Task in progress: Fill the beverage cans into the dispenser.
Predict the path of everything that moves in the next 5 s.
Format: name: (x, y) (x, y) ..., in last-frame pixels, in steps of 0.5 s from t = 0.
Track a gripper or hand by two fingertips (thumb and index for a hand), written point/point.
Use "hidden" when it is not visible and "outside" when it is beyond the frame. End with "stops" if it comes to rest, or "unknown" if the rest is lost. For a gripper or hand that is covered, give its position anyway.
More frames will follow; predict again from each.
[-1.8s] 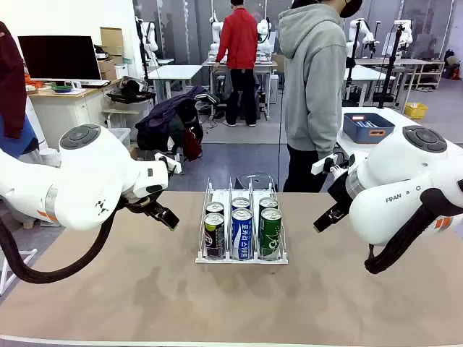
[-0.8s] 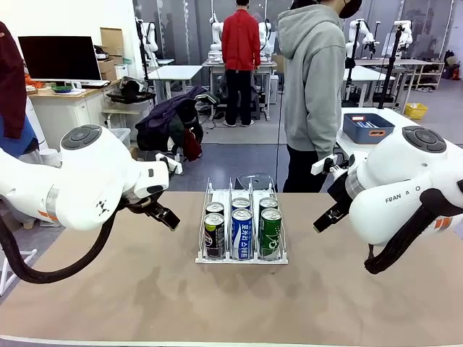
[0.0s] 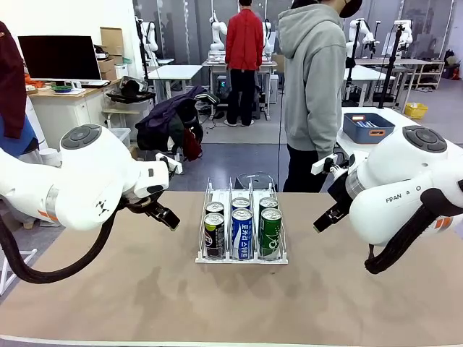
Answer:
robot's left gripper: (174, 230)/(152, 215) (174, 230)/(152, 215) (174, 233)/(152, 217) (161, 219)/(150, 201) (123, 176)/(115, 160) (119, 167)/(108, 152) (120, 138)/(109, 131) (111, 82)/(103, 82) (95, 70)/(89, 68) (86, 61)/(80, 60) (86, 61)/(80, 59)
robot's right gripper: (340, 214)/(318, 229) (340, 214)/(318, 229) (322, 215)/(302, 232) (327, 195)/(314, 209) (358, 162)/(347, 174) (362, 158)/(351, 170) (367, 145)/(356, 155) (396, 85)/(387, 87) (420, 42)/(408, 41) (431, 30)/(418, 26) (430, 30)/(417, 27)

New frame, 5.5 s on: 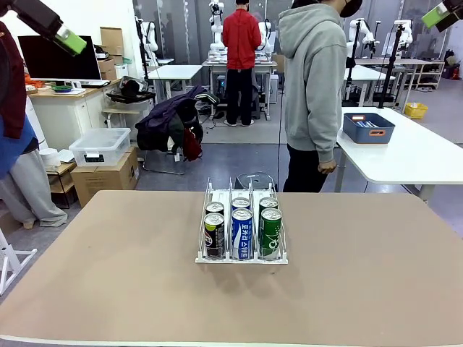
blue plastic basket: (368, 128) (368, 128) (368, 128) (368, 128) (368, 128) (368, 128) (368, 128) (368, 128) (368, 128) (368, 128) (372, 100)
hand on the left: (335, 169)/(331, 172) (334, 169)/(330, 172) (335, 169)/(330, 172) (335, 169)/(331, 172) (335, 170)/(331, 173) (335, 170)/(331, 173) (335, 170)/(331, 173) (335, 169)/(331, 172) (363, 134)/(363, 141) (377, 126)/(382, 133) (381, 95)/(387, 103)
robot's left gripper: (83, 52)/(79, 53) (83, 34)/(80, 38) stops
robot's right gripper: (439, 29)/(426, 24) (451, 32)/(438, 28) stops

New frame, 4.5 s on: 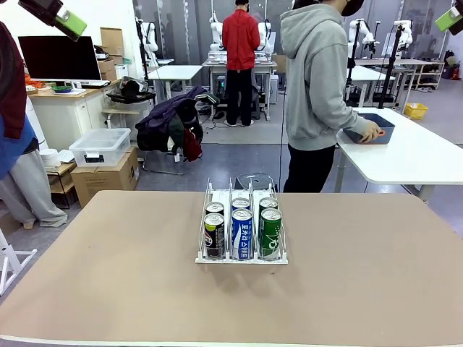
blue plastic basket: (368, 128) (372, 100) (373, 88) (365, 92) (336, 104) (287, 113) (249, 120) (240, 126) (244, 129) (249, 128) (253, 129)
green soda can: hidden hidden hidden hidden hidden hidden (241, 119) (242, 122) (245, 125) (249, 123) (254, 124)
hand on the left: (377, 126)/(382, 133) (381, 95)/(387, 103) (379, 80)/(384, 88) (350, 82)/(354, 92) (305, 91)/(308, 103) (248, 96)/(246, 108) (209, 104)/(203, 113) (199, 112)/(193, 119) (202, 115)/(197, 122) (206, 114)/(202, 122) (213, 116)/(208, 124)
hand on the right: outside (354, 86)/(360, 87) (354, 74)/(361, 75) (363, 77)/(372, 79) (352, 90)/(362, 93) (317, 98)/(328, 102) (288, 104)/(296, 111) (281, 110)/(288, 118) (284, 112)/(292, 120) (288, 111)/(296, 119) (274, 112)/(280, 122)

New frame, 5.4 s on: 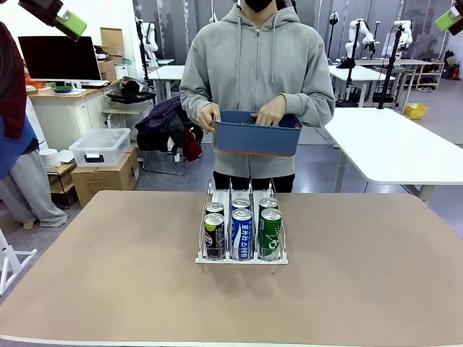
blue plastic basket: (258, 133) (251, 129) (245, 125) (243, 125) (245, 128) (247, 130) (251, 132) (255, 133) stops
green soda can: (260, 127) (296, 90) (332, 54) (351, 49) (358, 66) (365, 83) (368, 87) (371, 87) stops
hand on the left: (218, 120)/(215, 128) (212, 116)/(209, 124) (206, 112)/(202, 120) (205, 112)/(200, 120) (206, 114)/(201, 122) (207, 117)/(201, 125) (211, 119)/(204, 127) (215, 120)/(208, 128) stops
hand on the right: (252, 116)/(258, 127) (284, 83)/(299, 94) (316, 51)/(341, 61) (332, 47)/(362, 58) (339, 64)/(371, 76) (345, 80)/(379, 94) (349, 83)/(382, 99) (352, 83)/(384, 100) stops
robot's right gripper: (452, 31)/(439, 27) (452, 31)/(439, 27) (452, 31)/(439, 27) (452, 31)/(439, 27) (452, 31)/(439, 27) (452, 31)/(439, 27) (440, 39)/(426, 35) (413, 57)/(397, 55) (404, 66)/(388, 65) (396, 78)/(381, 77) (386, 83)/(372, 82)

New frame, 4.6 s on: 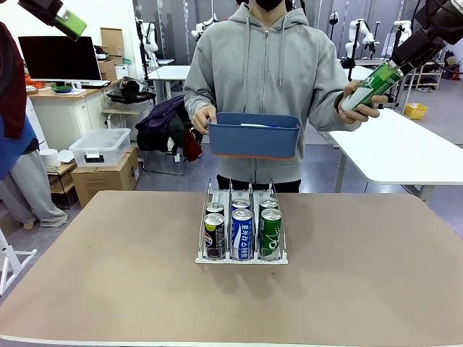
blue plastic basket: (255, 135) (255, 135) (254, 135) (253, 135) (253, 135) (252, 134) (252, 134) (249, 134) (255, 131) (261, 128) (266, 126)
green soda can: (372, 87) (372, 87) (372, 87) (371, 87) (371, 86) (370, 86) (370, 87) (370, 89) (368, 93) (365, 96) (359, 111)
hand on the left: (215, 122)/(208, 130) (215, 122)/(208, 130) (214, 121)/(208, 130) (213, 121)/(208, 130) (213, 121)/(207, 130) (213, 120)/(207, 129) (213, 120)/(207, 129) (208, 121)/(203, 129) (214, 119)/(209, 127) (220, 116)/(215, 124) (225, 115)/(220, 123)
hand on the right: (354, 83)/(387, 98) (354, 83)/(387, 97) (354, 82)/(387, 97) (353, 82)/(387, 96) (352, 81)/(386, 95) (352, 81)/(386, 95) (350, 82)/(386, 96) (344, 65)/(396, 103) (330, 81)/(363, 108) (316, 96)/(330, 113) (308, 106)/(311, 116)
robot's right gripper: (394, 79)/(380, 78) (384, 83)/(371, 82) (381, 85)/(370, 84) (376, 84)/(372, 84) (379, 80)/(370, 80) (378, 81)/(370, 81) (378, 82)/(370, 81) (378, 82)/(370, 81) (378, 82)/(370, 81) (378, 83)/(369, 82) (366, 103)/(355, 100)

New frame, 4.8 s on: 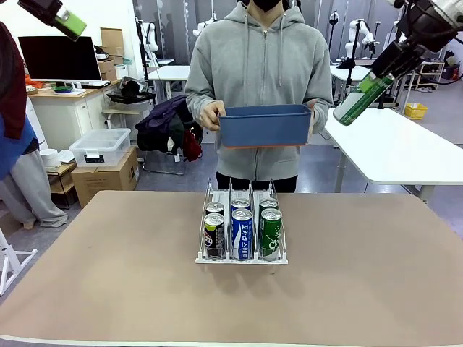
green soda can: (363, 98) (353, 130) (345, 156) (344, 164) (343, 172) (342, 184) (334, 208) (314, 222) (294, 231) (284, 235) (284, 235)
robot's right gripper: (372, 92)/(362, 90) (365, 123)/(352, 122) (351, 147)/(336, 149) (356, 146)/(341, 148) (354, 151)/(339, 153) (354, 171)/(340, 176) (344, 196)/(330, 203) (323, 209)/(308, 216) (299, 220)/(284, 229) (294, 223)/(279, 231) (294, 224)/(280, 231)

